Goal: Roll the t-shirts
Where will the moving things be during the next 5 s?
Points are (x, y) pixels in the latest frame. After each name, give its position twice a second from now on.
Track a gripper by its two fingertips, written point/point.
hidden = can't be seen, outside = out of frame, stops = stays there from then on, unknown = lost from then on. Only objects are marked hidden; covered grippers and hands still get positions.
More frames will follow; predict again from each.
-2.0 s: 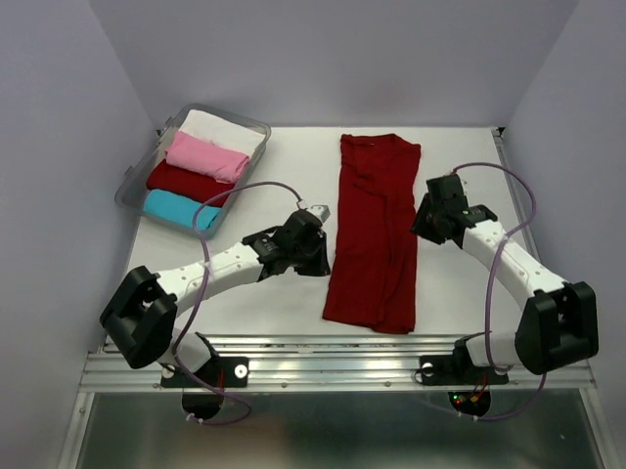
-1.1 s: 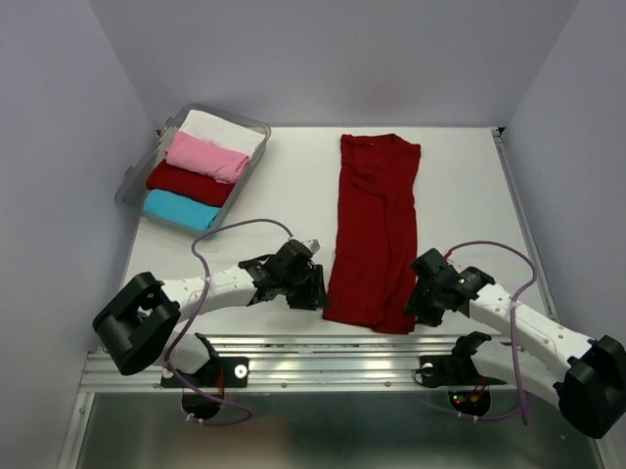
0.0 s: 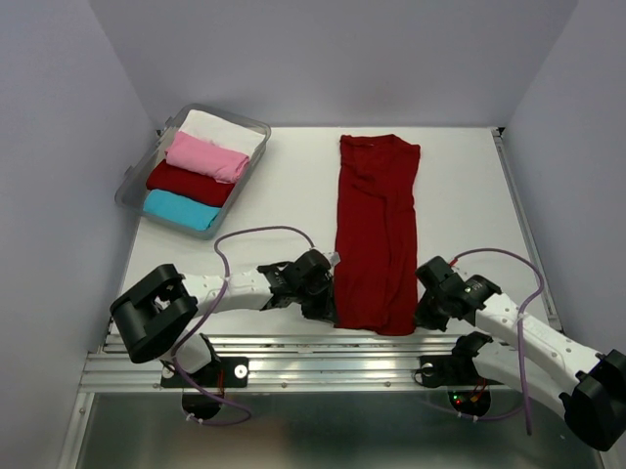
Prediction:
long-folded dark red t-shirt: (377, 234) (377, 229) (378, 224) (378, 218) stops
robot's left gripper: (338, 321)/(338, 321) (342, 320)/(342, 320) (350, 288)/(350, 288) (342, 279)/(342, 279) (343, 274)/(343, 274) (328, 259)/(336, 258) (352, 282)/(352, 282) (355, 281)/(355, 281) (351, 276)/(351, 276) (336, 275)/(341, 275) (337, 277)/(341, 276)
robot's right gripper: (415, 323)/(415, 323) (417, 310)/(417, 310) (419, 287)/(419, 287) (420, 271)/(420, 271) (420, 267)/(420, 267) (416, 255)/(425, 259) (406, 284)/(406, 284) (402, 284)/(402, 284) (397, 260)/(398, 260) (412, 258)/(421, 262) (415, 282)/(421, 284)

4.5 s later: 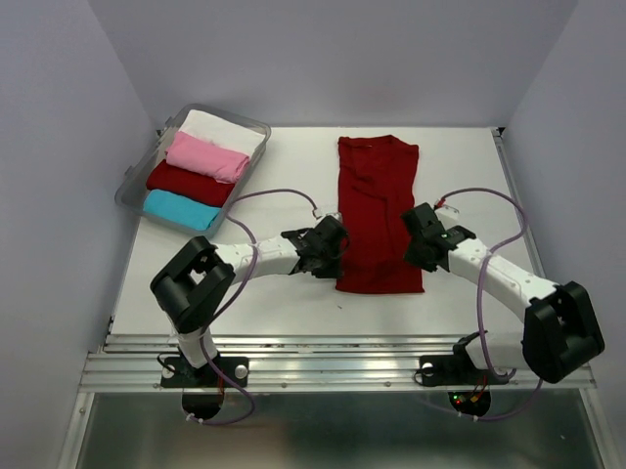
long-folded dark red t-shirt: (378, 215) (378, 215) (374, 215) (366, 225) (367, 232) (369, 235) (372, 237) (370, 234) (365, 221) (363, 215) (363, 215)
robot's left gripper: (336, 275)/(341, 275) (337, 277)/(341, 276) (328, 281)/(328, 281) (313, 294)/(313, 294) (316, 291)/(316, 291) (315, 287)/(317, 287) (343, 239)/(343, 239) (340, 235)/(340, 235) (330, 211)/(330, 211) (319, 206)/(320, 206) (292, 261)/(298, 259)
robot's right gripper: (412, 258)/(421, 262) (415, 282)/(421, 284) (405, 283)/(405, 283) (395, 295)/(395, 295) (408, 312)/(408, 312) (411, 304)/(418, 309) (407, 257)/(413, 260) (402, 244)/(407, 246) (392, 226)/(396, 227) (397, 212)/(407, 216) (392, 281)/(406, 289)

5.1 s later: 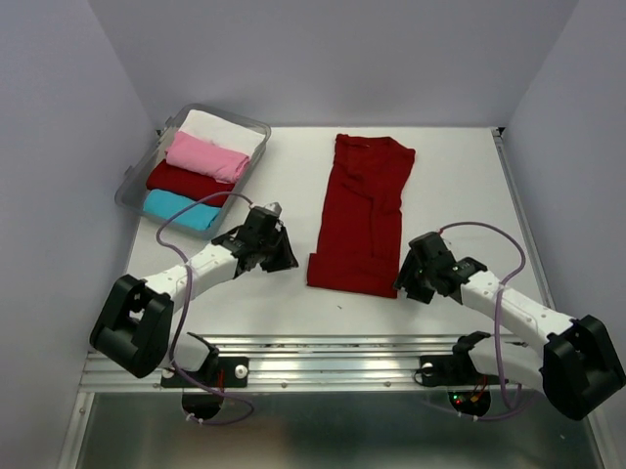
long-folded dark red t-shirt: (363, 215) (363, 215) (363, 215) (363, 215) (363, 215) (364, 215) (366, 212) (367, 207) (367, 204) stops
robot's left gripper: (291, 265)/(298, 264) (296, 280)/(306, 277) (302, 282)/(310, 278) (308, 283)/(312, 281) (311, 284)/(315, 283) (313, 281)/(313, 281) (318, 268)/(318, 268) (321, 258)/(321, 258) (326, 245)/(326, 245) (328, 236)/(328, 236) (325, 234)/(325, 234)
robot's right gripper: (392, 286)/(406, 293) (387, 291)/(396, 296) (388, 290)/(394, 294) (391, 292)/(393, 294) (392, 293)/(392, 293) (397, 292)/(397, 292) (400, 285)/(400, 285) (401, 275)/(401, 275) (401, 264)/(401, 264) (407, 250)/(407, 251) (403, 243)/(405, 244)

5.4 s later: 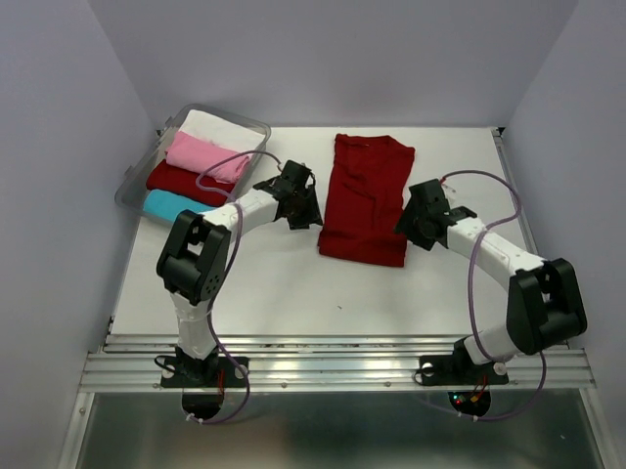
long-folded dark red t-shirt: (367, 199) (367, 199) (367, 199) (367, 198) (367, 198) (367, 198) (367, 198) (364, 213) (360, 237) stops
robot's left gripper: (309, 226)/(321, 223) (335, 234)/(335, 234) (343, 229)/(343, 229) (338, 227)/(338, 227) (338, 225)/(338, 225) (330, 226)/(330, 226) (325, 228)/(325, 228) (322, 243)/(322, 243) (314, 273)/(314, 273) (301, 274)/(311, 273) (300, 295)/(314, 291)
robot's right gripper: (398, 231)/(415, 240) (402, 240)/(402, 240) (395, 238)/(395, 238) (393, 226)/(393, 226) (378, 231)/(378, 231) (387, 220)/(387, 220) (398, 243)/(398, 243) (397, 253)/(397, 253) (395, 284)/(395, 284) (395, 280)/(410, 288) (393, 299)/(405, 308)

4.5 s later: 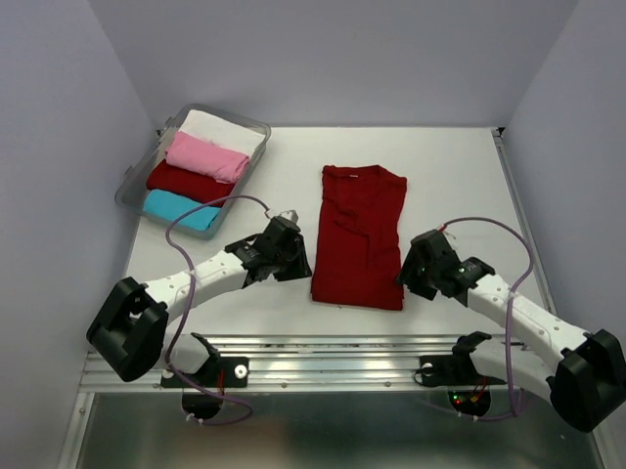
long-folded dark red t-shirt: (360, 237) (360, 237) (360, 237) (360, 237) (360, 237) (360, 236) (360, 234) (360, 229) (360, 224) stops
robot's left gripper: (301, 275)/(311, 273) (300, 295)/(314, 291) (308, 296)/(317, 293) (313, 296)/(316, 295) (315, 296)/(315, 296) (314, 295)/(314, 295) (317, 287)/(317, 287) (318, 273)/(318, 273) (318, 255)/(318, 255) (319, 246)/(319, 246) (317, 241)/(317, 241)
robot's right gripper: (395, 281)/(410, 288) (393, 299)/(405, 308) (394, 301)/(400, 306) (397, 305)/(402, 308) (399, 307)/(399, 307) (399, 301)/(399, 301) (401, 292)/(401, 292) (403, 275)/(403, 275) (402, 260)/(402, 260) (402, 247)/(402, 247) (400, 240)/(400, 240)

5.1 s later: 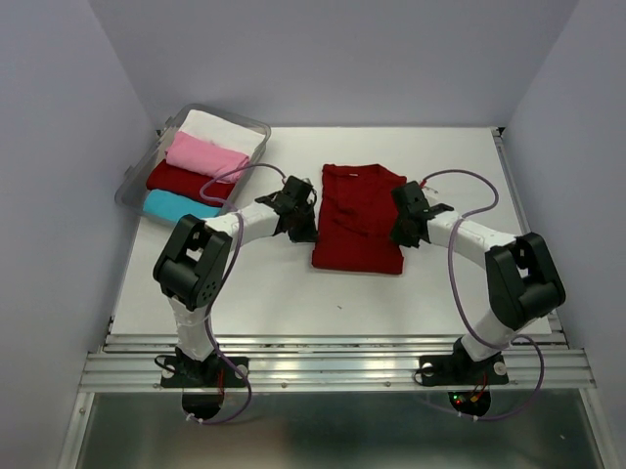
long-folded dark red t-shirt: (359, 219) (358, 219) (358, 219) (358, 219) (358, 219) (358, 219) (365, 225) (376, 235) (385, 242) stops
robot's left gripper: (316, 239)/(316, 239) (303, 219)/(308, 218) (324, 236)/(324, 236) (324, 245)/(324, 245) (342, 249)/(342, 249) (332, 244)/(332, 244) (321, 254)/(321, 254) (320, 245)/(320, 245) (329, 224)/(329, 224) (301, 184)/(303, 184) (262, 223)/(276, 219)
robot's right gripper: (398, 240)/(398, 240) (394, 219)/(406, 225) (387, 236)/(387, 236) (386, 248)/(386, 248) (363, 252)/(363, 252) (384, 236)/(384, 236) (388, 259)/(388, 259) (382, 275)/(382, 275) (367, 299)/(367, 299) (345, 259)/(358, 259) (324, 262)/(340, 256)

